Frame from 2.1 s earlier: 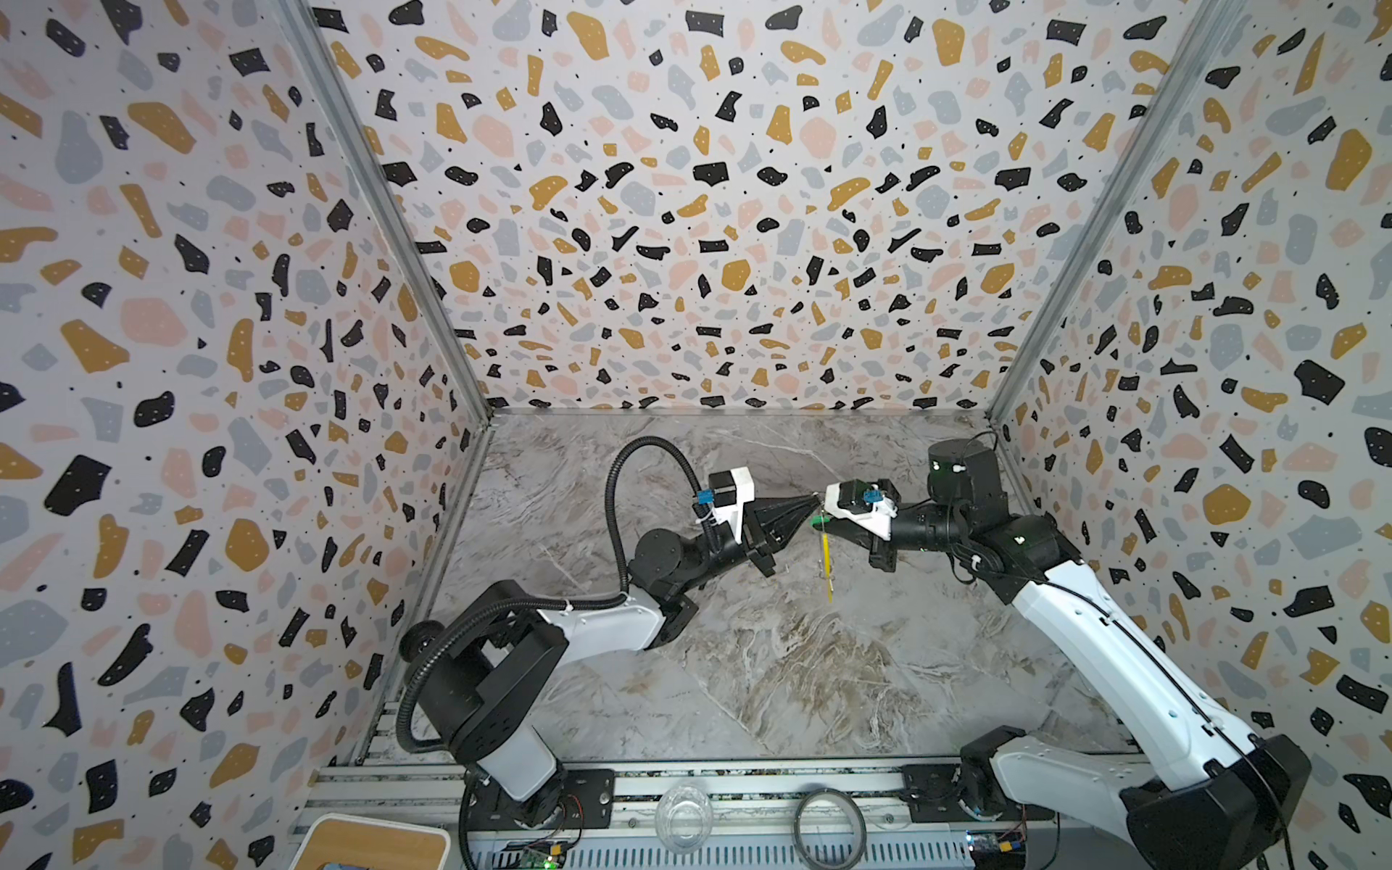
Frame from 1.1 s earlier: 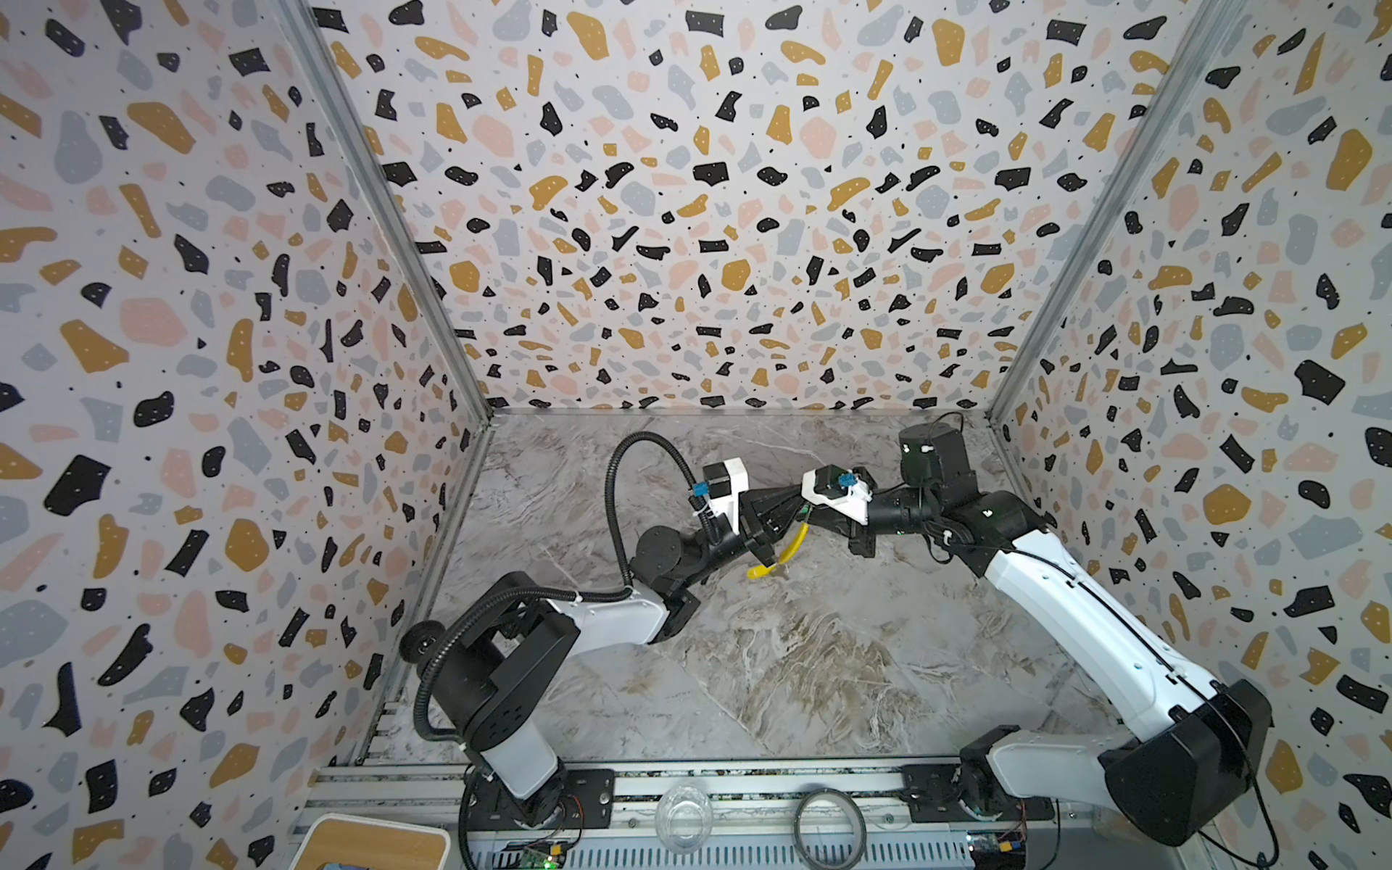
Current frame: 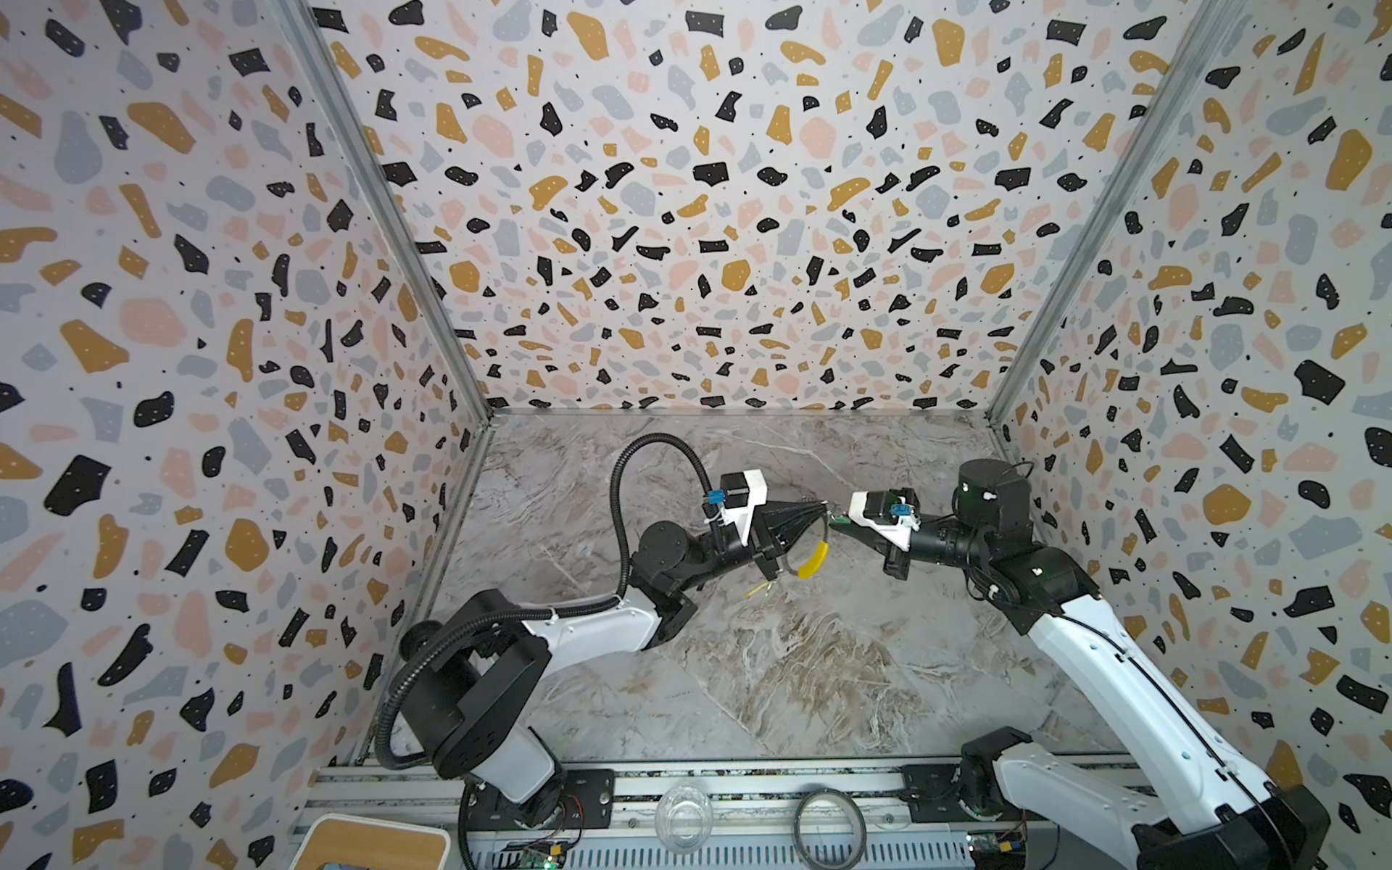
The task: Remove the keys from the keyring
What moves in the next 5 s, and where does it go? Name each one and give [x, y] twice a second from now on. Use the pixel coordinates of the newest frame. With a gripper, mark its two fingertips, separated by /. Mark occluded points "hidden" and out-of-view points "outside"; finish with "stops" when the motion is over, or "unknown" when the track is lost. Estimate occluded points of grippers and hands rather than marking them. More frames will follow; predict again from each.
metal keyring with yellow sleeve: [798, 548] [818, 557] [829, 563] stops
robot's left gripper: [822, 504]/[823, 505] [822, 507]/[823, 507] [827, 515]/[828, 516] [829, 518]/[829, 518] [830, 521]/[830, 522] stops

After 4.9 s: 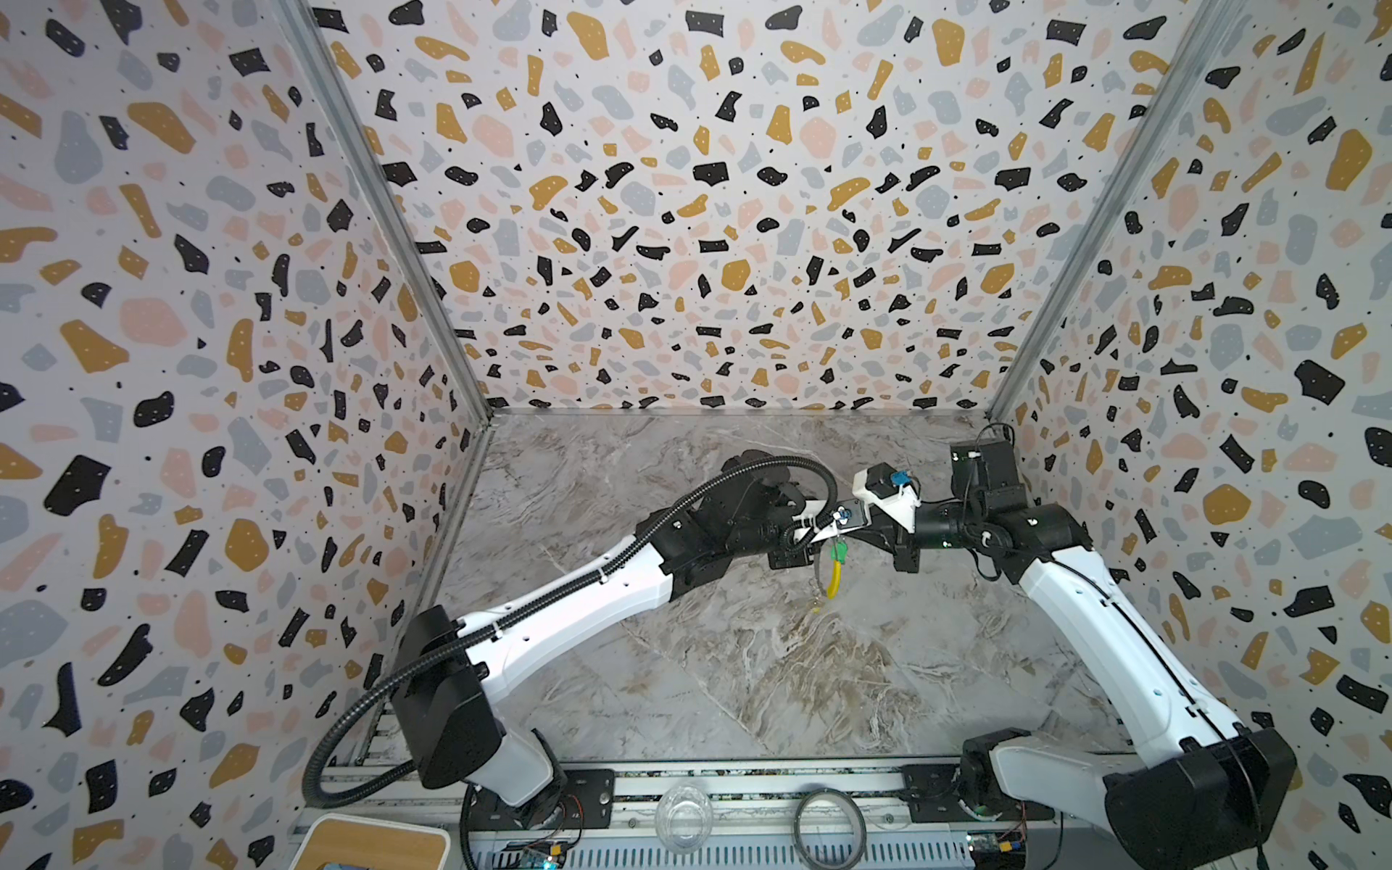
metal keyring with yellow sleeve: [829, 561] [829, 561] [824, 561] [820, 561] [829, 555] [821, 548] [813, 541] [833, 542] [837, 535] [803, 533] [791, 537]
key with green tag: [840, 548] [835, 550] [837, 550] [835, 552] [829, 535] [833, 528] [837, 521] [840, 511] [842, 507] [833, 520] hidden
robot's left gripper: [833, 515]/[836, 528] [830, 518]/[832, 532] [829, 521]/[831, 531] [830, 528]/[830, 529] [828, 520]/[828, 521] [830, 507]/[830, 508] [833, 505]/[834, 505] [836, 497]/[837, 498] stops
robot's right gripper: [838, 529]/[838, 529] [838, 531]/[838, 531] [837, 532]/[837, 531] [836, 532]/[836, 532] [854, 535]/[861, 513] [845, 548]/[855, 523] [828, 538]/[839, 515] [833, 518]/[839, 508] [833, 510]/[836, 507] [823, 522]/[824, 520] [830, 521]/[830, 519]

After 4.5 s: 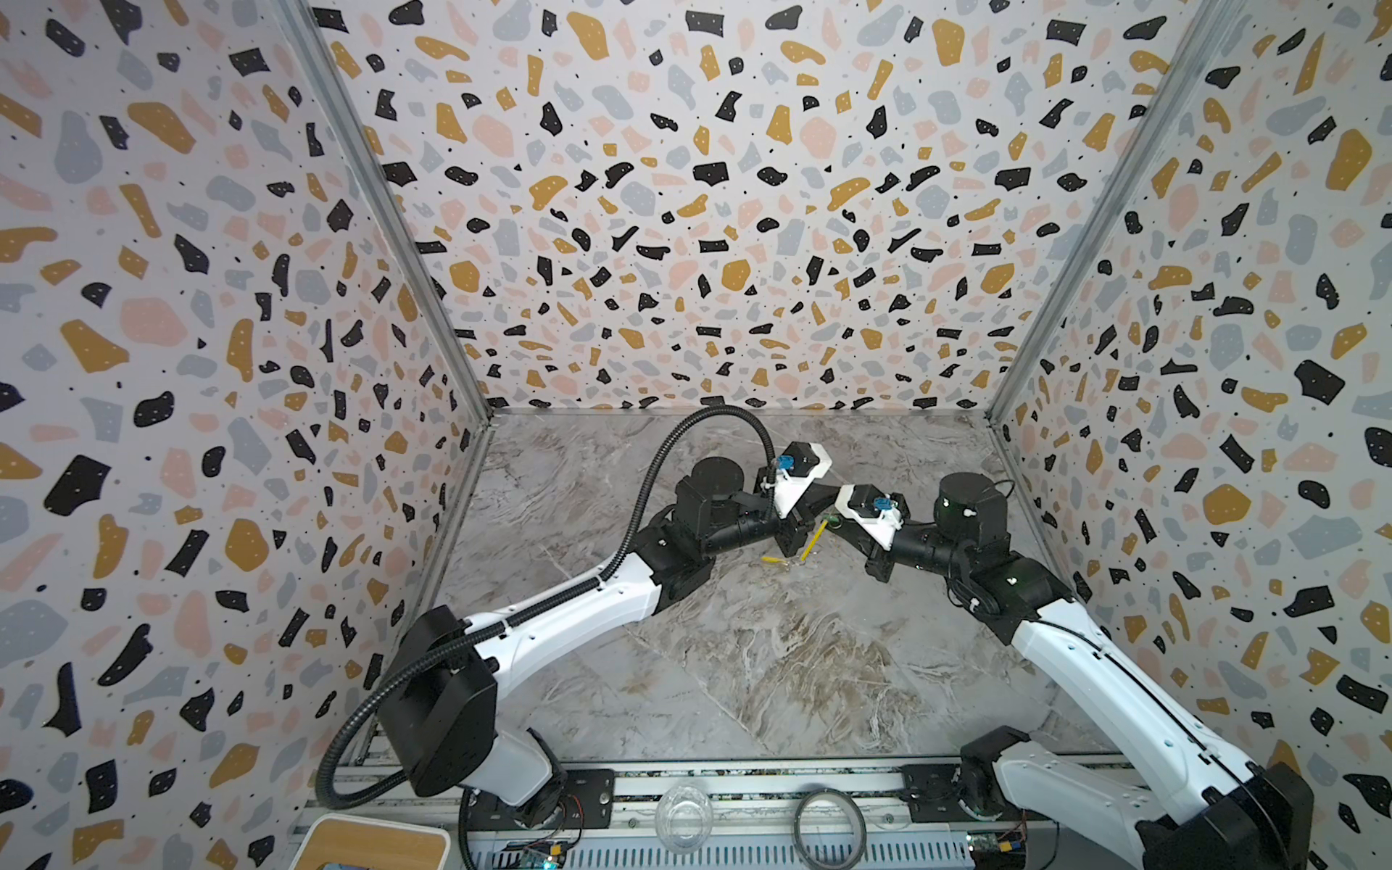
metal keyring with yellow sleeve: [803, 533] [791, 537] [779, 541] [768, 552] [746, 557] [708, 566] [687, 572] [687, 581] [709, 576] [748, 576] [754, 576]
key with green tag: [833, 520] hidden hidden hidden hidden [855, 563] [844, 559] [844, 559] [844, 559] [844, 559] hidden
robot's left gripper: [841, 493]/[842, 494] [831, 493]/[832, 493] [789, 497]/[789, 498] [757, 520]/[758, 520] [742, 520]/[743, 520] [696, 517]/[696, 518] [680, 531]/[681, 532] [697, 536]/[698, 537] [740, 533]/[741, 534] [782, 546]/[782, 546] [791, 540]/[808, 549]
robot's right gripper: [823, 522]/[824, 520] [830, 521]/[830, 519] [866, 537]/[867, 536] [863, 574]/[864, 572] [861, 581]/[868, 575] [853, 555]/[870, 537] [849, 556]/[866, 539] [846, 556]/[863, 540] [850, 551]/[868, 535] [858, 551]/[877, 534] [866, 556]/[889, 536]

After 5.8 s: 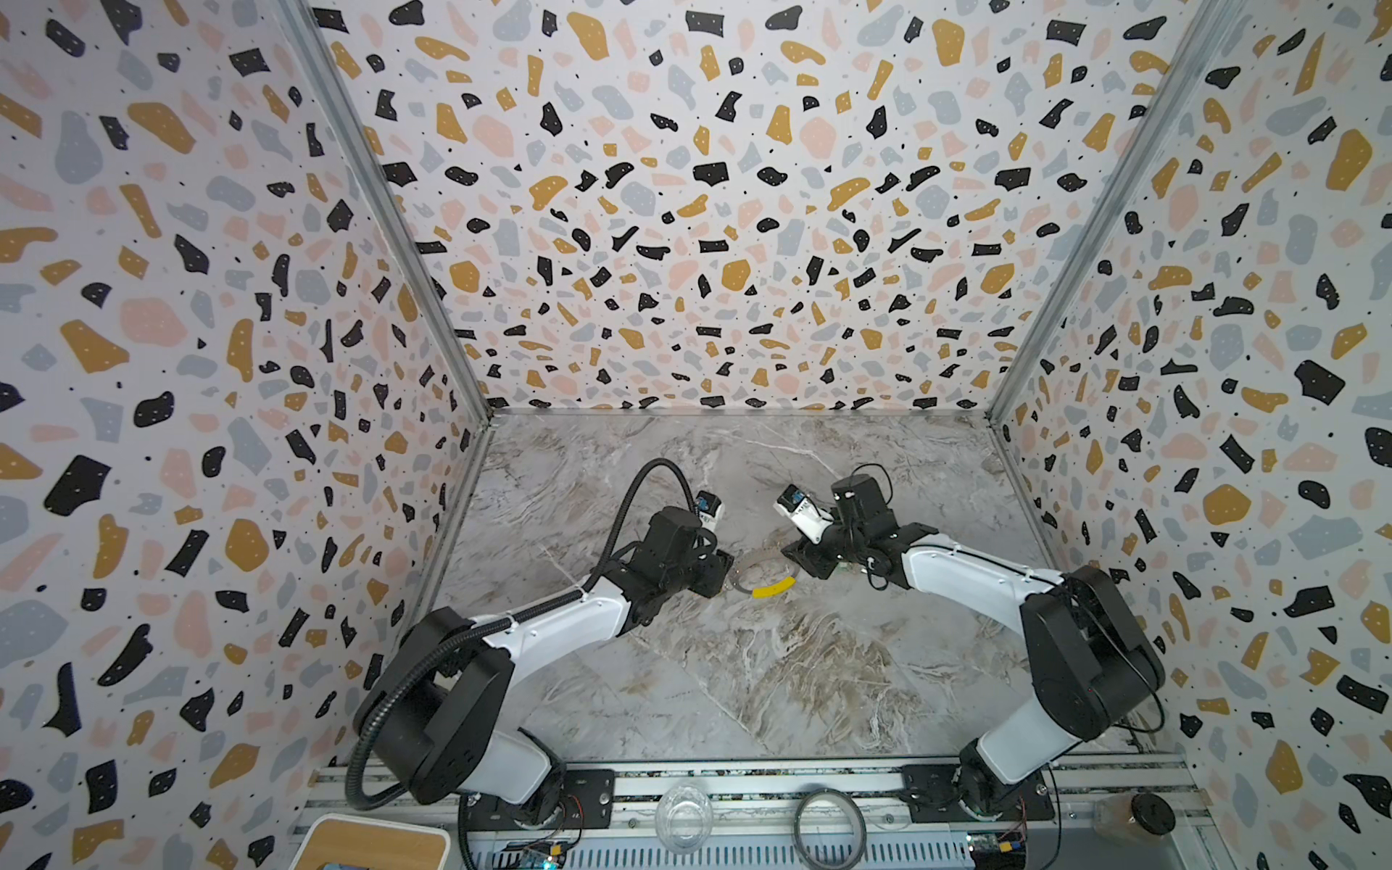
robot's left gripper: [705, 548]/[731, 560] [703, 577]/[728, 587] [706, 572]/[731, 584] [717, 593]/[739, 605] [747, 618]/[767, 631] [710, 553]/[735, 564] [683, 556]/[710, 565] [677, 552]/[705, 562] [675, 544]/[703, 553] stops
robot's right gripper: [786, 550]/[801, 530] [781, 567]/[797, 549] [783, 570]/[799, 551] [789, 580]/[805, 561] [795, 582]/[811, 564] [783, 593]/[800, 581] [760, 564]/[778, 555] [755, 554]/[769, 539] [736, 613]/[745, 587] [734, 613]/[745, 588] [771, 631]/[778, 608]

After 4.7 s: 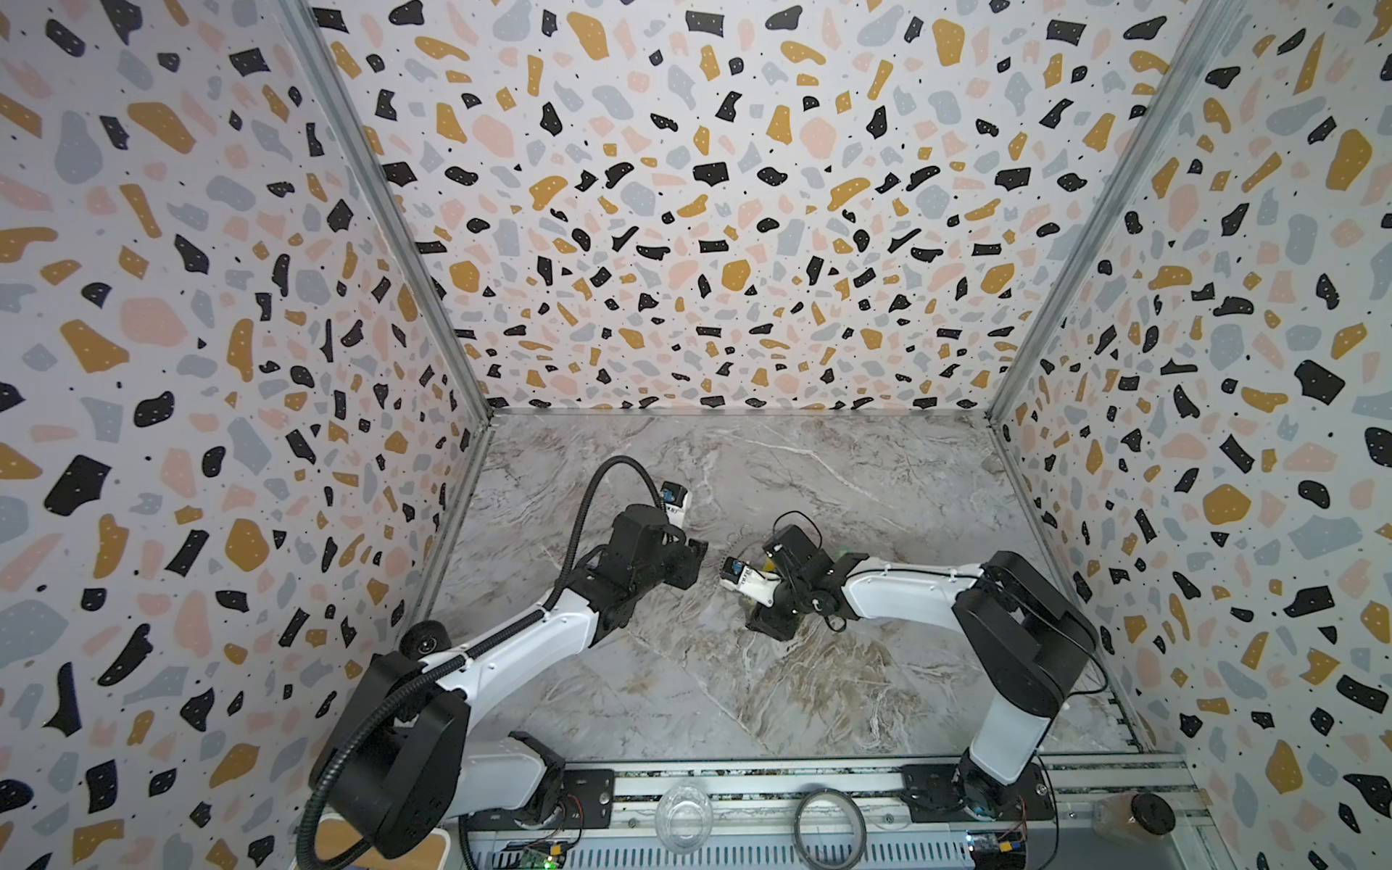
metal keyring with yellow sleeve: [757, 570] [759, 576] [774, 596] [772, 596] [772, 596] [769, 586] [767, 576] [755, 571] [759, 583] [759, 585] [770, 582]
robot's left gripper: [676, 537]/[704, 546] [680, 537]/[707, 546] [692, 539]/[714, 552] [693, 539]/[715, 553] [693, 540]/[714, 554] [693, 539]/[714, 553] [696, 524]/[717, 542] [714, 525]/[729, 548] [745, 542]/[755, 564] [754, 551]/[760, 564] [765, 554]/[765, 555]
robot's right gripper: [749, 625]/[759, 600] [772, 610]/[780, 590] [756, 594]/[762, 586] [749, 594]/[753, 589] [750, 597]/[753, 593] [749, 593]/[749, 592] [754, 557]/[754, 557] [764, 544]/[764, 544] stops

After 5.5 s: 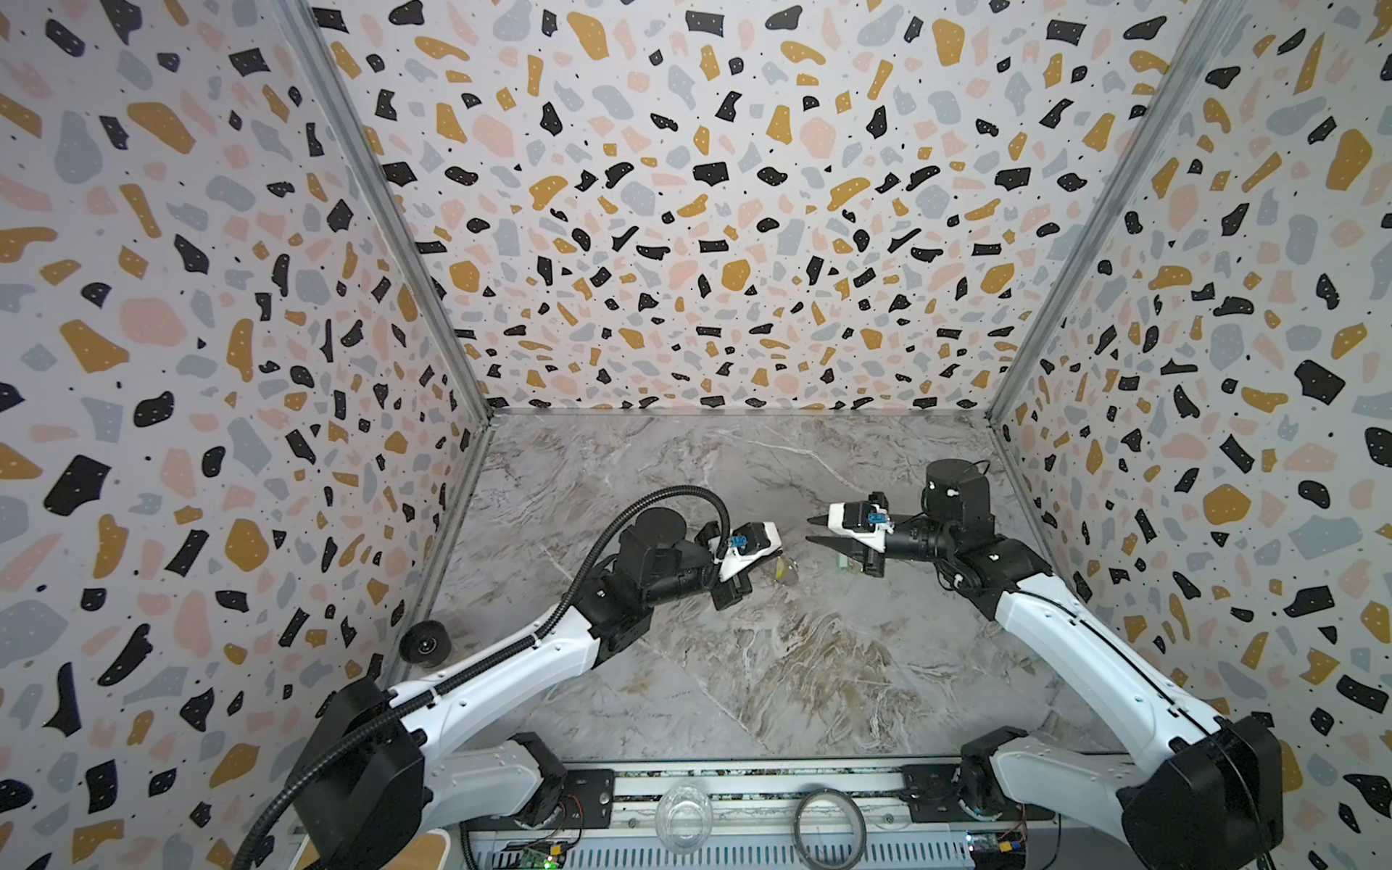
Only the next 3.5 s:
robot's right gripper: [806, 537]/[808, 523] [799, 552]/[799, 540] [799, 557]/[799, 544] [799, 552]/[799, 549] [800, 554]/[800, 554] stops

